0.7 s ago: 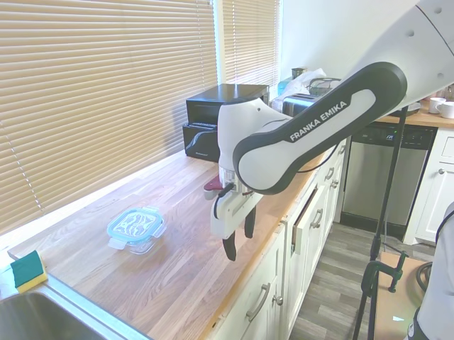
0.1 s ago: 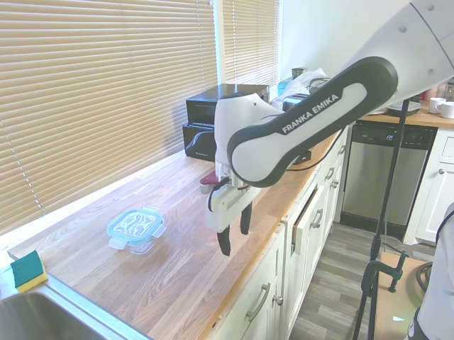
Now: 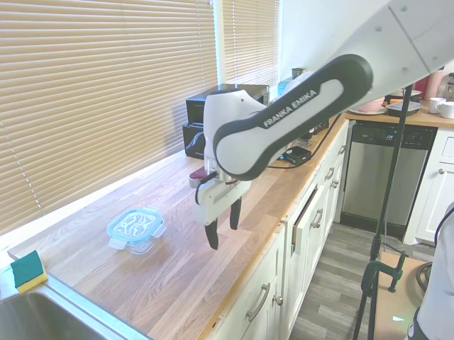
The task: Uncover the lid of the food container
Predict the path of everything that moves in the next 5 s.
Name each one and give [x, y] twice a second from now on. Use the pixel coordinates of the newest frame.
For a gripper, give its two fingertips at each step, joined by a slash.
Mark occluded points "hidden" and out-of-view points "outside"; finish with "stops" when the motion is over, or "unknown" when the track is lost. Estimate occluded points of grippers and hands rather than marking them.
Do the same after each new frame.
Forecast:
gripper: [235, 230]/[218, 247] [205, 217]/[184, 228] [185, 206]/[163, 209] [173, 213]/[155, 211] [175, 212]/[159, 207] [164, 212]/[149, 206] [151, 213]/[137, 207] [148, 216]/[133, 208] [153, 213]/[139, 204] [149, 214]/[141, 209] [147, 212]/[145, 211]

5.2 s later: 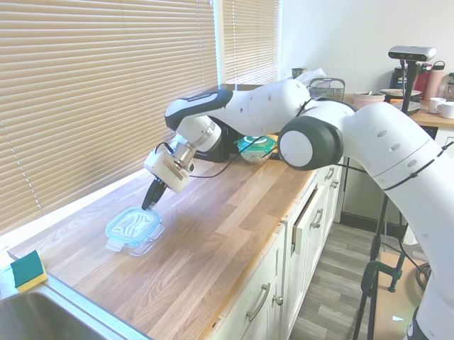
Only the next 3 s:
clear lid with blue rim: [133, 227] [131, 223] [138, 227] [147, 243] [144, 270] [157, 278] [170, 286]
gripper: [146, 209]/[146, 209] [146, 200]/[146, 200] [139, 199]/[139, 199] [140, 215]/[140, 215] [137, 239]/[137, 239] [163, 285]/[163, 285] [176, 310]/[176, 310]

